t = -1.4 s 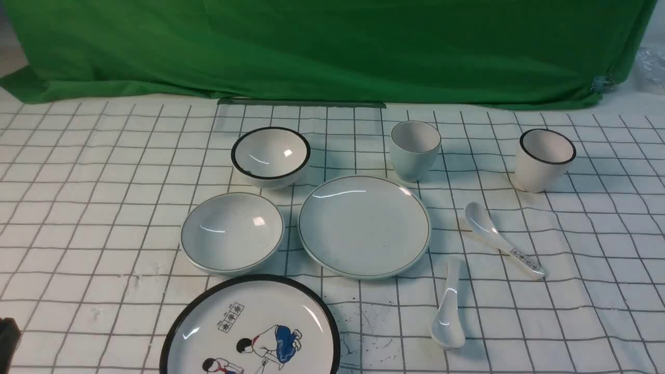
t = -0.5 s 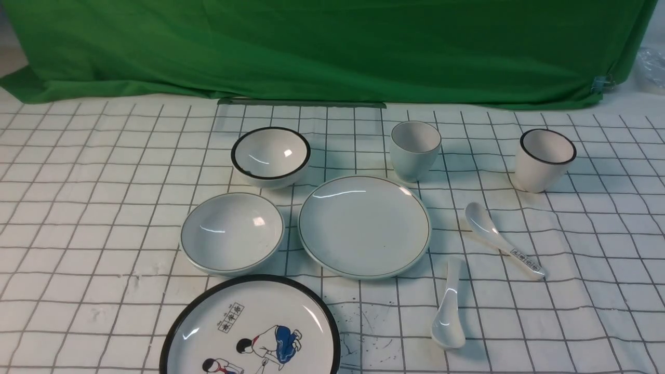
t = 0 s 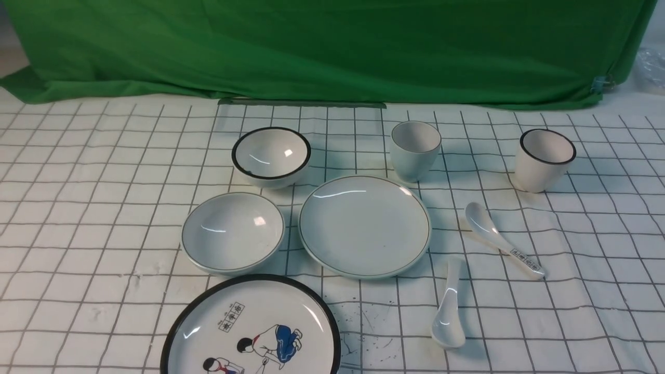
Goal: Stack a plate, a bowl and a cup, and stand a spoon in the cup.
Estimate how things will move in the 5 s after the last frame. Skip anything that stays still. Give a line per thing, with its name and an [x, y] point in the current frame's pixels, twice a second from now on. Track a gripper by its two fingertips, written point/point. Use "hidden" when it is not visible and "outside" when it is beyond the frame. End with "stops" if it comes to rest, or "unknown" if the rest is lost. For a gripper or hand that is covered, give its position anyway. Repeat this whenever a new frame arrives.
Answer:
pale blue bowl: [233, 233] [233, 233] [233, 233] [245, 225] [289, 194] [333, 163] [361, 187] [373, 209] stops
pale blue cup: [416, 151] [416, 151] [416, 151] [416, 151] [416, 151] [416, 151] [416, 151] [416, 151] [416, 151] [419, 151] [406, 131]
robot's left gripper: outside [72, 224]/[75, 224] [141, 226]/[144, 226] [176, 223]/[213, 226] [196, 228]/[201, 228] [261, 154]/[265, 153] [344, 212]/[348, 211] [329, 206]/[346, 206] [300, 152]/[305, 152] [237, 159]/[237, 159] [216, 157]/[216, 157]
robot's right gripper: outside outside [619, 265]/[622, 264] [579, 270]/[584, 268] [578, 268]/[584, 265] [641, 210]/[648, 208] [638, 216]/[644, 214] [584, 166]/[594, 164] [445, 101]/[477, 95] [431, 144]/[442, 142] [442, 84]/[448, 82]

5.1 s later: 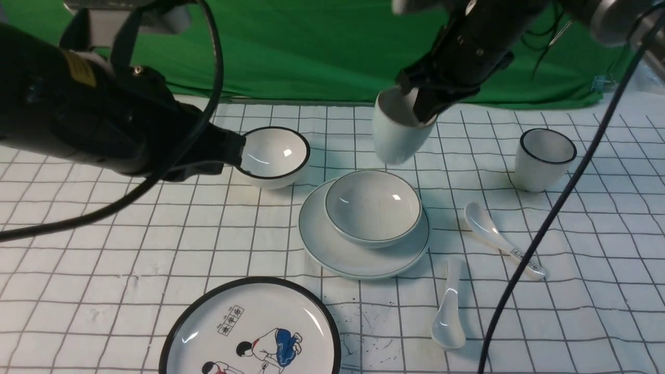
pale blue cup: [402, 126] [391, 160] [380, 195] [378, 202] stops
plain pale ceramic spoon: [449, 306] [449, 306] [449, 306] [449, 306] [449, 306] [475, 306] [424, 173] [366, 133] [367, 151] [367, 167] [366, 170]
robot's left gripper: [216, 157]/[216, 157] [214, 153]/[214, 153] [214, 153]/[214, 153] [213, 174]/[213, 174] [208, 227]/[208, 228] [215, 226]/[215, 226] [218, 220]/[218, 220] [219, 217]/[220, 217] [221, 213]/[221, 213] [221, 210]/[221, 210] [101, 138]/[102, 138]
robot's right gripper: [420, 114]/[426, 112] [396, 172]/[401, 170] [384, 187]/[408, 178] [445, 148]/[475, 138] [436, 266]/[478, 257] [445, 285]/[459, 283] [405, 146]/[418, 143] [353, 104]/[365, 100] [354, 125]/[366, 119] [357, 155]/[379, 143] [624, 38]/[631, 37]

